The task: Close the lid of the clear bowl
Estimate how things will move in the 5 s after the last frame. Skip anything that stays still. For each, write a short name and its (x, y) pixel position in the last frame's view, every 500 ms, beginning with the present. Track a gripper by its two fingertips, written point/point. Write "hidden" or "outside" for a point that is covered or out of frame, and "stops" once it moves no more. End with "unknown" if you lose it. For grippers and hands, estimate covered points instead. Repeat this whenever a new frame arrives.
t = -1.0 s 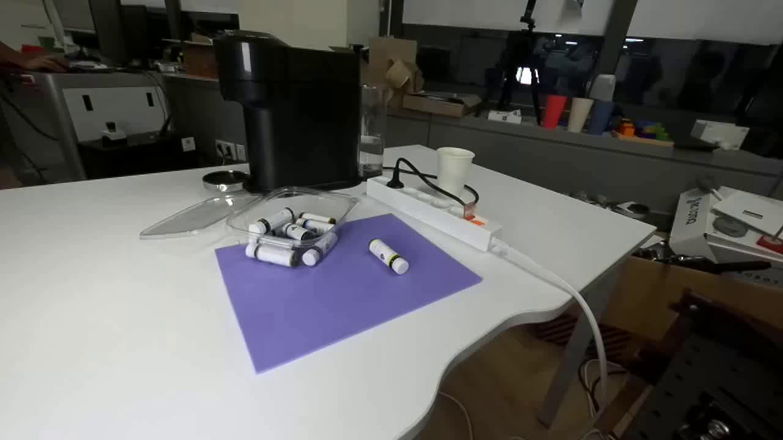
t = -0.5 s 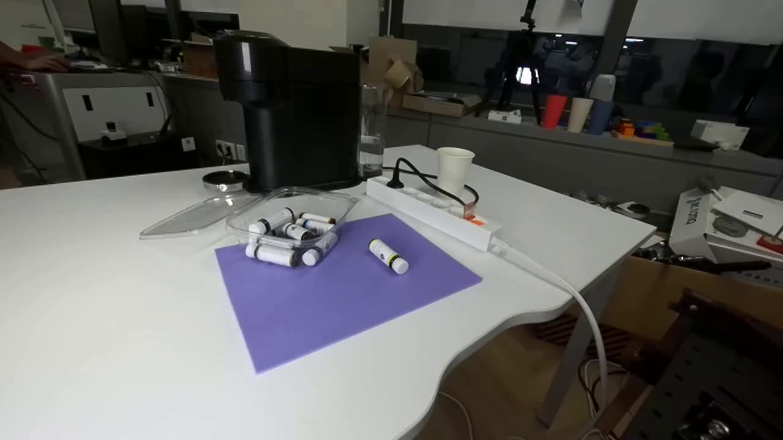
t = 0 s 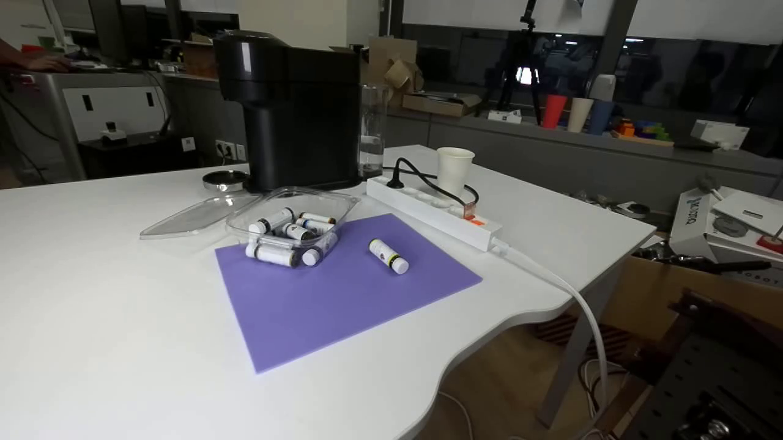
black robot gripper: outside (338, 20)/(421, 7) (298, 60)/(368, 48) (245, 107)/(295, 83) (202, 142)/(254, 104) (217, 162)/(254, 116) (220, 202)/(242, 151) (203, 225)/(225, 176) (199, 239)/(218, 189) (200, 244)/(213, 193) (198, 241)/(206, 190)

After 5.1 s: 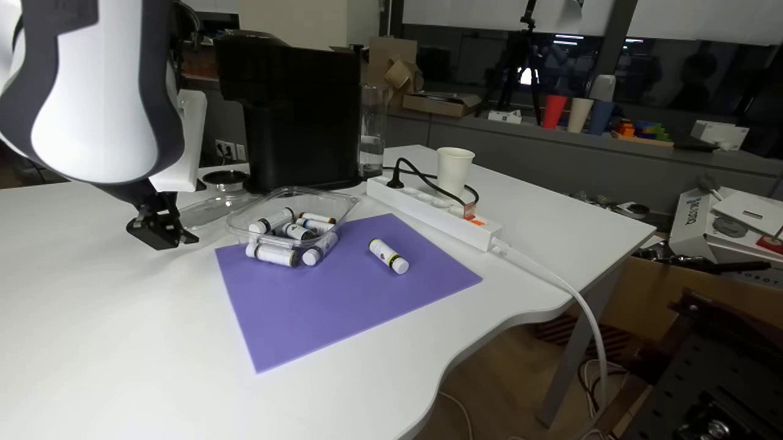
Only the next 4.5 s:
clear plastic lid: (199, 215) (196, 206) (197, 191) (203, 179) (219, 155) (236, 152) (252, 153) (259, 157) (271, 171) (286, 195)
black robot gripper: (198, 241)/(206, 189) (179, 223)/(185, 170) (176, 197)/(188, 145) (183, 177)/(210, 122) (185, 159)/(223, 106) (206, 150)/(258, 102) (229, 149)/(293, 111) (236, 147)/(302, 116) (252, 151)/(322, 128) (278, 160)/(352, 147)

